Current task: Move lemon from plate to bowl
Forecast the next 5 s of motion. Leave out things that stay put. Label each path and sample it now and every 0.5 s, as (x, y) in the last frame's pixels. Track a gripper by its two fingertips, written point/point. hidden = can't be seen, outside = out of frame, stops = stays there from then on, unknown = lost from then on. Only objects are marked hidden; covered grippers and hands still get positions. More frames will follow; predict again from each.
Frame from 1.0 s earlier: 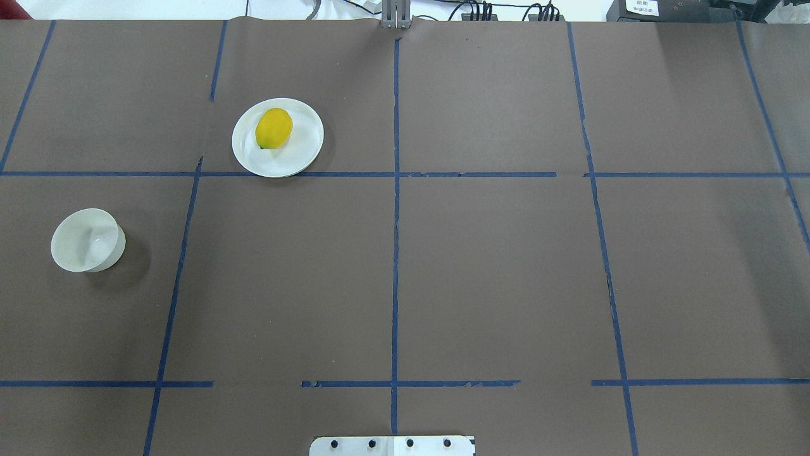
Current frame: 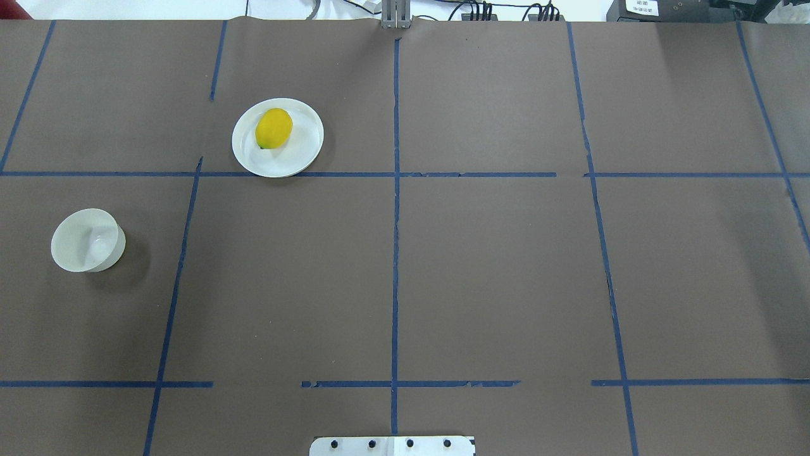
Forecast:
yellow lemon: (273, 128) (273, 128) (273, 128) (273, 128) (273, 128) (273, 128) (271, 129) (246, 120) (151, 150) (83, 205) (62, 232)
robot's left gripper: outside (52, 142)/(89, 155) (166, 109)/(207, 118) (227, 102)/(267, 109) (245, 108)/(284, 116) (253, 122)/(292, 130) (255, 127)/(291, 135) (239, 114)/(268, 119) (142, 149)/(173, 153) (58, 212)/(92, 215) (49, 230)/(83, 231)

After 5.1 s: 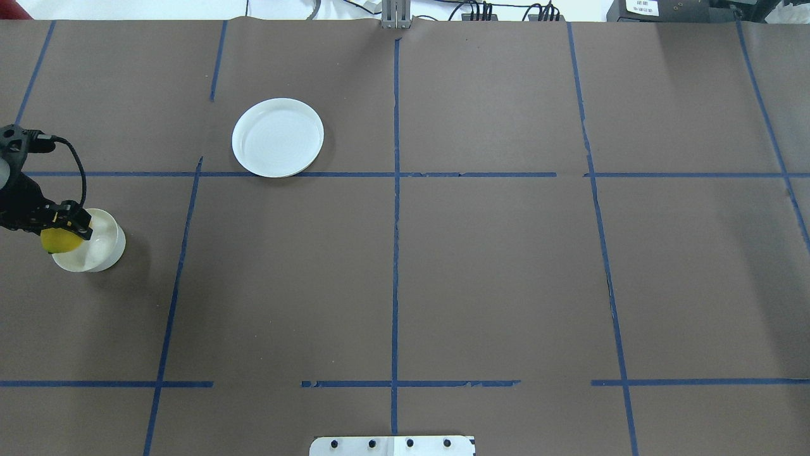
yellow lemon: (63, 234) (76, 245) (89, 251) stops
robot's left gripper: (52, 233)/(86, 234) (65, 242)/(99, 244) (61, 241)/(102, 243) (27, 210)/(76, 212) outside outside outside outside outside outside outside

